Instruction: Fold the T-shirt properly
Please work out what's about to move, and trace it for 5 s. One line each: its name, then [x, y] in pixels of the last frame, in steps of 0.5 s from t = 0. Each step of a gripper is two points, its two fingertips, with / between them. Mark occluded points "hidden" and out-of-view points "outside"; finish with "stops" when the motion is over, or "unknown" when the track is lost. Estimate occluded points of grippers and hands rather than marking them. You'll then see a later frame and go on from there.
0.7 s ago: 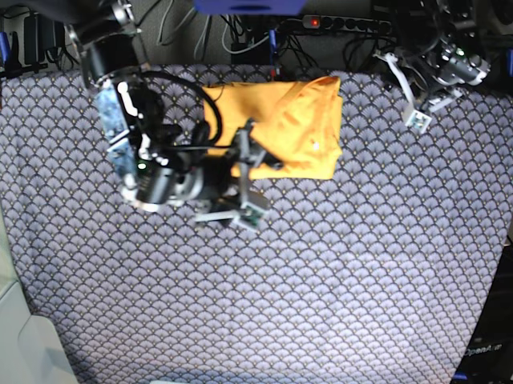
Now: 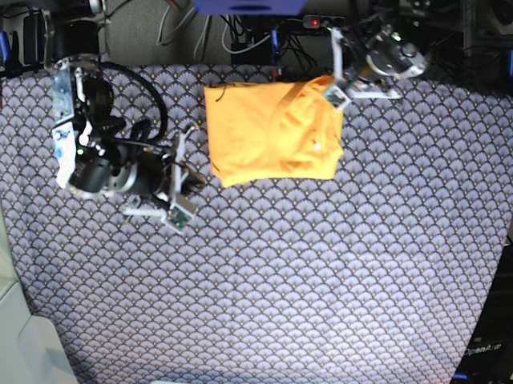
orange T-shirt: [273, 130] [272, 133] [274, 144] [276, 150] [278, 148] [281, 144] [271, 142] [253, 142] [251, 143] stops
robot's left gripper: [338, 75]/[337, 74] [321, 94]/[321, 94] [345, 145]/[345, 145] [340, 188]/[340, 188] [376, 150]/[375, 150] [341, 163]/[341, 162] [317, 191]/[317, 191] [281, 220]/[281, 220] [316, 192]/[315, 192] [278, 207]/[278, 207] [303, 243]/[303, 243]
robot's right gripper: [201, 184]/[200, 186] [203, 173]/[202, 175] [194, 175]/[193, 176] [188, 165]/[187, 166] [192, 178]/[191, 179] [228, 128]/[228, 129] [222, 106]/[221, 107] [167, 121]/[166, 122] [148, 128]/[147, 129] [177, 121]/[176, 122] [171, 132]/[170, 134]

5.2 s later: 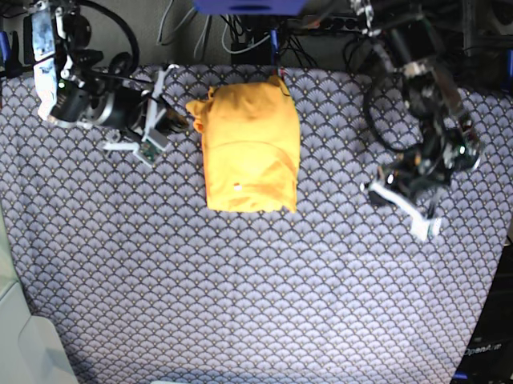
robot's left gripper: [368, 206]/[368, 206] [407, 142]/[406, 142] [428, 116]/[428, 116] [429, 114]/[429, 114] [430, 110]/[430, 110] [429, 103]/[429, 103] [458, 107]/[458, 107] [476, 75]/[476, 75] [388, 46]/[387, 46] [356, 19]/[356, 19] [332, 13]/[332, 13]
robot's right gripper: [185, 126]/[184, 127] [243, 119]/[242, 121] [231, 110]/[231, 111] [234, 103]/[233, 104] [272, 112]/[271, 113] [277, 95]/[276, 96] [217, 123]/[216, 124] [128, 72]/[127, 73] [139, 15]/[137, 16] outside [133, 10]/[132, 9]

